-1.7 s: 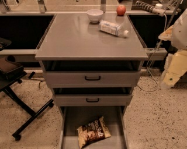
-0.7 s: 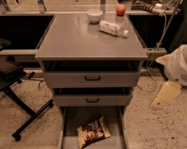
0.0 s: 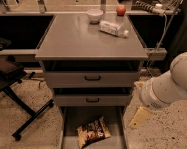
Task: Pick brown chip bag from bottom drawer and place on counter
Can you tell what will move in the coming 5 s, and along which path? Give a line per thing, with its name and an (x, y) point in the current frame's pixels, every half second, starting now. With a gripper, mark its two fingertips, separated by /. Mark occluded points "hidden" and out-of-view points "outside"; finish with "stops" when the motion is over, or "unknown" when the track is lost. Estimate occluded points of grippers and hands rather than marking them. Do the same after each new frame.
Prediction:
robot gripper with yellow fingers: (130, 127)/(134, 83) (127, 129)/(133, 86) (121, 129)/(129, 91) (115, 130)/(125, 96) (113, 132)/(123, 99) (112, 134)/(122, 102) (108, 135)/(118, 105) (104, 136)/(113, 108) (101, 138)/(109, 110) (101, 138)/(108, 111) (100, 139)/(106, 113)

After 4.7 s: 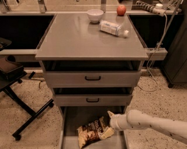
brown chip bag: (93, 132) (93, 132) (93, 132) (93, 132) (93, 132) (93, 132) (93, 132) (92, 133) (92, 133) (94, 128) (95, 123)
robot gripper with yellow fingers: (101, 139)/(108, 111) (99, 140)/(105, 114) (98, 141)/(103, 117) (97, 141)/(101, 118) (95, 142)/(100, 119) (91, 142)/(96, 119) (87, 141)/(92, 119) (86, 141)/(91, 121) (86, 138)/(89, 125) (89, 131)/(91, 121) (92, 125)/(92, 118)

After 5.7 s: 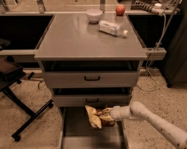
brown chip bag: (102, 117) (108, 117) (108, 116) (112, 104) (115, 95) (119, 83) (129, 65) (133, 46) (137, 35) (134, 27) (117, 23)
robot gripper with yellow fingers: (99, 117)/(100, 113) (107, 117)/(108, 113) (107, 116)/(107, 112) (111, 105)/(112, 100) (115, 95)/(116, 90) (119, 82)/(121, 77) (129, 63)/(131, 57) (135, 44)/(138, 38) (139, 33)/(142, 26) (136, 25)/(139, 17) (119, 21)/(122, 13)

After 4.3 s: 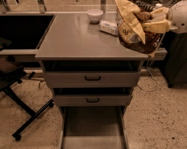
brown chip bag: (139, 28) (123, 24) (106, 21) (93, 20) (89, 24) (85, 28) (85, 32) (88, 36) (88, 36) (88, 37) (89, 39)
robot gripper with yellow fingers: (142, 26)/(145, 19) (125, 22)/(128, 15) (108, 18)/(110, 10) (95, 16)/(97, 9) (90, 21)/(92, 15) (86, 26)/(88, 20) (86, 31)/(88, 25) (89, 35)/(90, 28) (89, 36)/(90, 29) (91, 39)/(90, 27) (95, 48)/(89, 20)

